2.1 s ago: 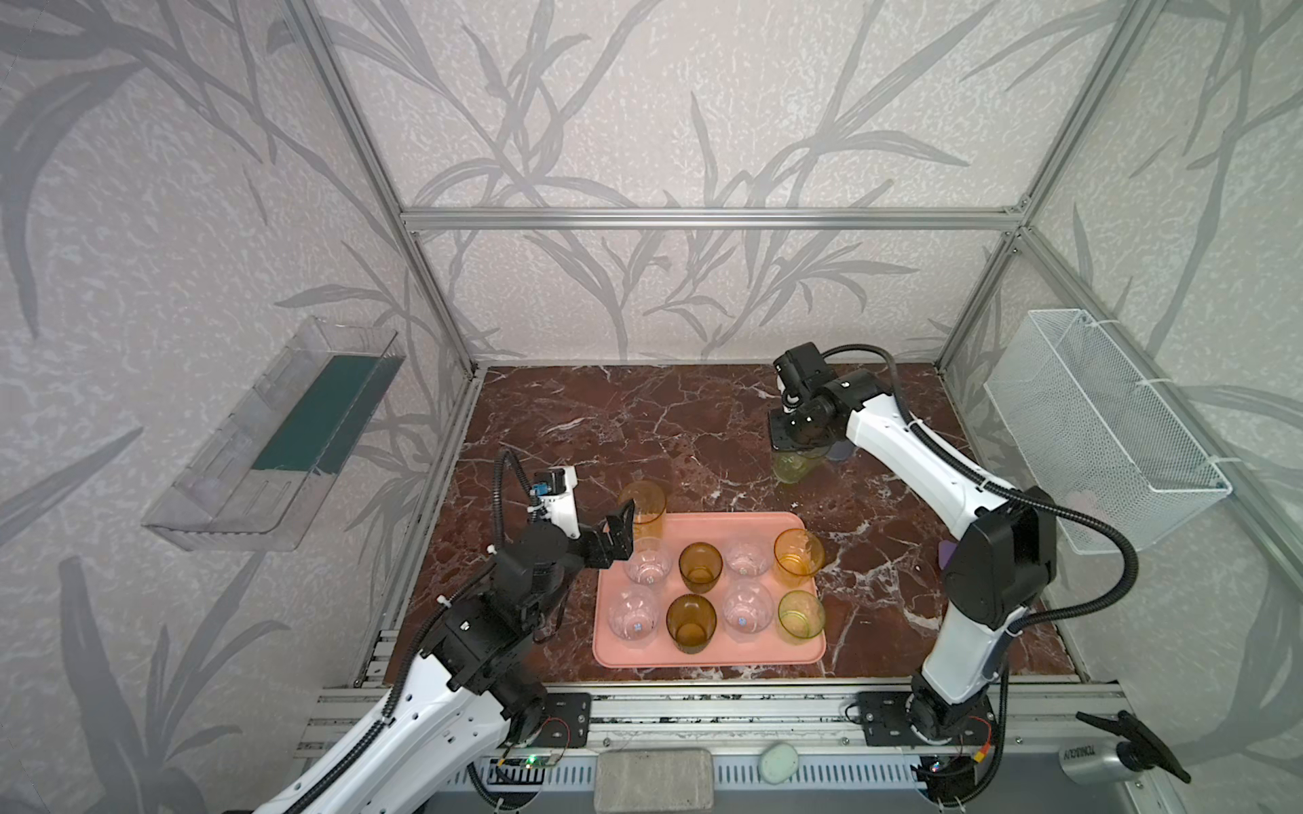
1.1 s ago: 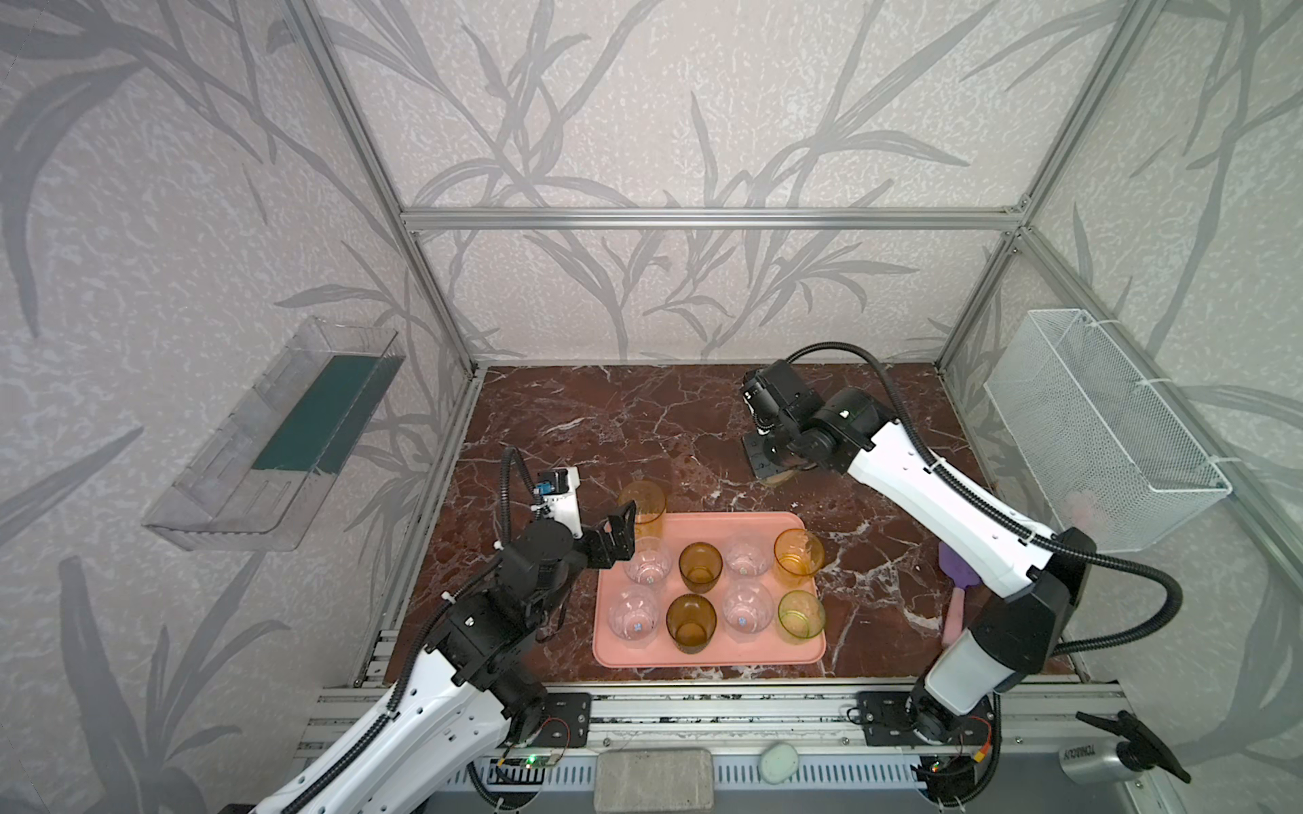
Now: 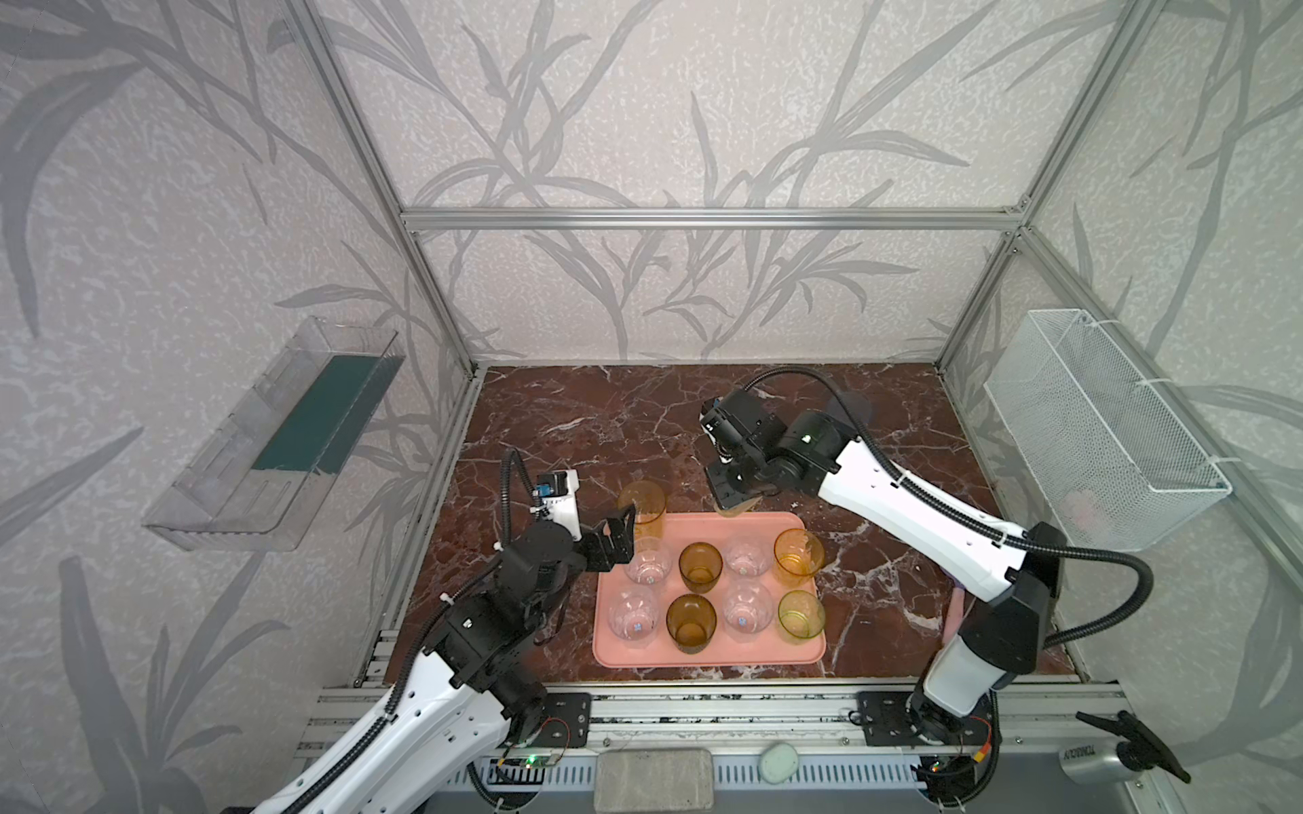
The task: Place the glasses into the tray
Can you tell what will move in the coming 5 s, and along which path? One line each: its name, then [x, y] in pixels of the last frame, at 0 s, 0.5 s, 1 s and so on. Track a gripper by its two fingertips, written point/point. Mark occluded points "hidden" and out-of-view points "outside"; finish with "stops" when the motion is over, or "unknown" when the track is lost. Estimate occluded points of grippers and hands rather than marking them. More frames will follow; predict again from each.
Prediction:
tall green glass: [741, 495] [723, 511] stops
robot's right gripper: [720, 484]/[723, 482] [704, 504]/[707, 502] [694, 514]/[701, 511] [679, 518]/[712, 504] [681, 496]/[734, 476] [733, 474]/[788, 461] [817, 448]/[872, 452] [824, 442]/[877, 449] [823, 428]/[869, 435] [817, 409]/[849, 413] [817, 407]/[837, 408]

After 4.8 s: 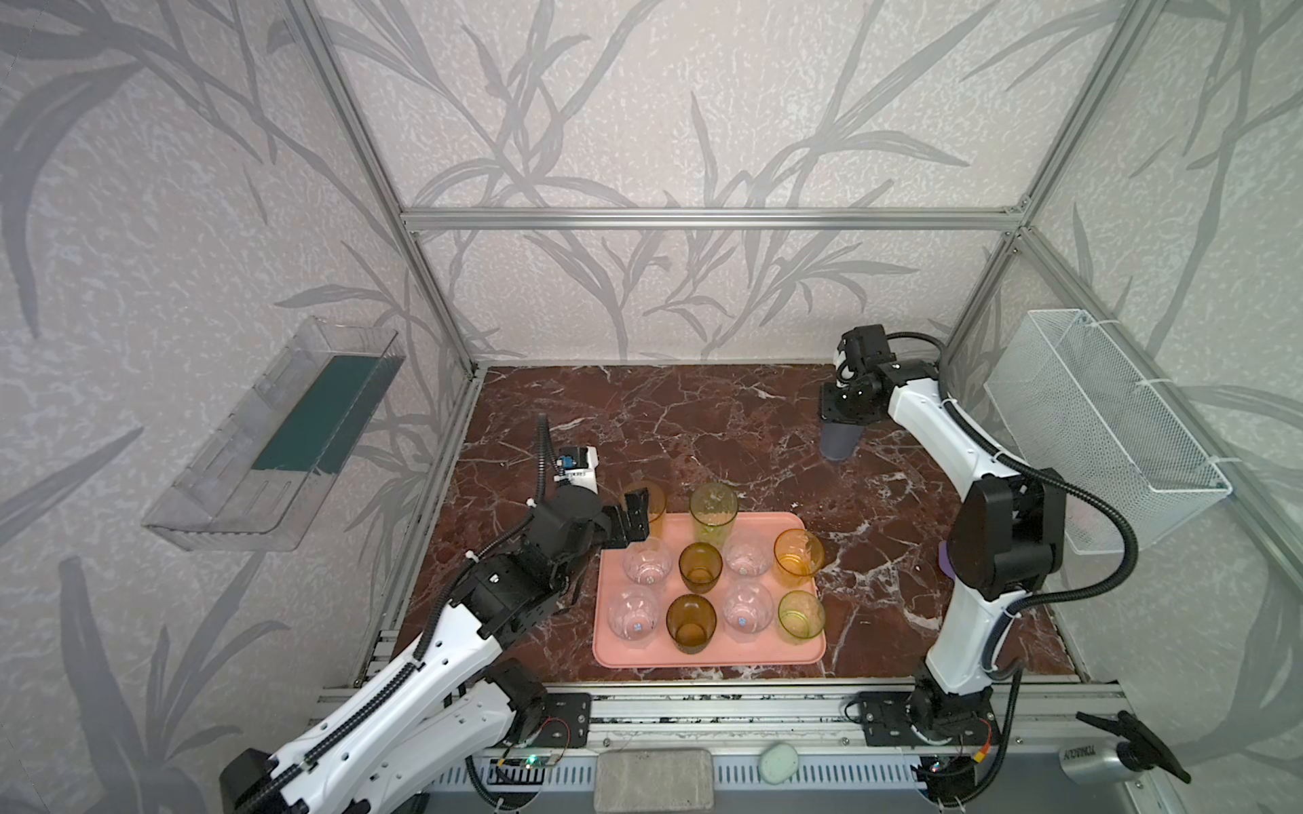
tall frosted blue-purple glass: [843, 425] [843, 425] [841, 427] [834, 436] [807, 460] [787, 487] [780, 509] stops
robot's left gripper: [592, 496]/[647, 493] [593, 496]/[648, 493] [591, 495]/[646, 492] [588, 493]/[643, 490] [584, 494]/[639, 491] [581, 498]/[635, 495] [579, 499]/[633, 496] [578, 502]/[632, 498] [572, 502]/[627, 497] [558, 498]/[616, 492] [485, 505]/[541, 482]
robot's right gripper: [818, 410]/[840, 412] [816, 408]/[833, 409] [823, 408]/[826, 408] [818, 415]/[822, 415] [805, 435]/[809, 434] [766, 475]/[769, 474] [761, 498]/[765, 496] [761, 506]/[764, 504] [750, 510]/[761, 506] [739, 491]/[793, 473] [830, 448]/[888, 449]

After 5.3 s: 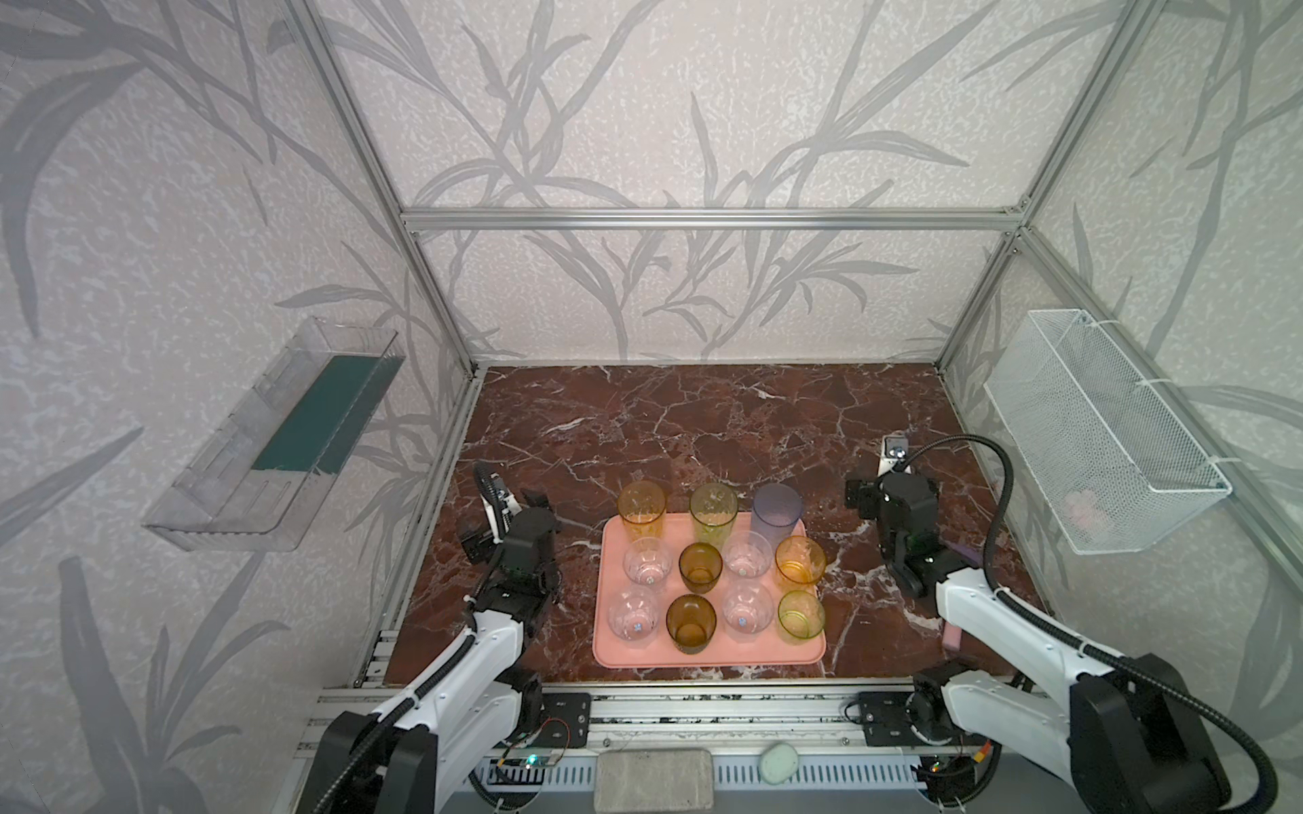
robot's left gripper: [467, 519]/[521, 492] [480, 508]/[532, 486] [491, 491]/[544, 474] [498, 477]/[550, 465] stops

